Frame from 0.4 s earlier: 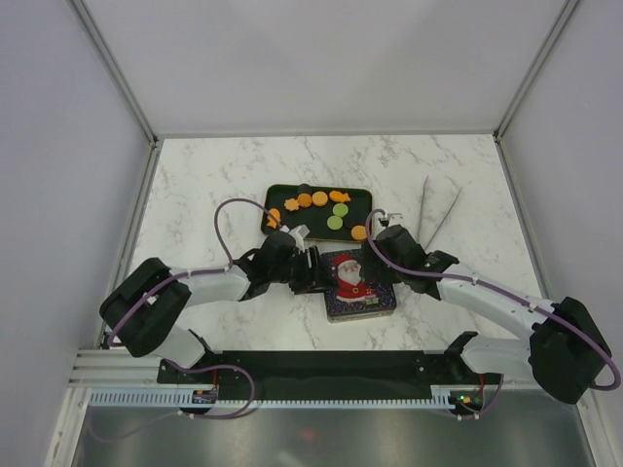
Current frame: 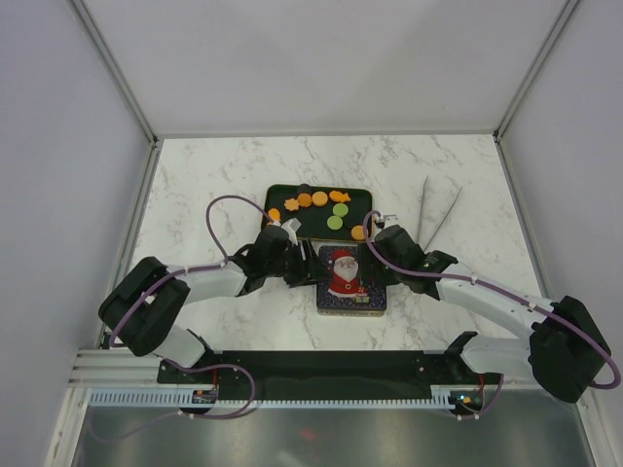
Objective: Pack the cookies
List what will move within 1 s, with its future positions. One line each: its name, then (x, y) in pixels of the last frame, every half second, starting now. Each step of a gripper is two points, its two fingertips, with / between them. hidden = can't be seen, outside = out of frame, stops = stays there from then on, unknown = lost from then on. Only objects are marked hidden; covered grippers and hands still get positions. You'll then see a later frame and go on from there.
robot's left gripper: (318, 280)/(332, 275) (319, 265)/(334, 262) (314, 238)/(330, 239)
robot's right gripper: (357, 278)/(384, 275) (356, 272)/(384, 269) (367, 226)/(399, 225)

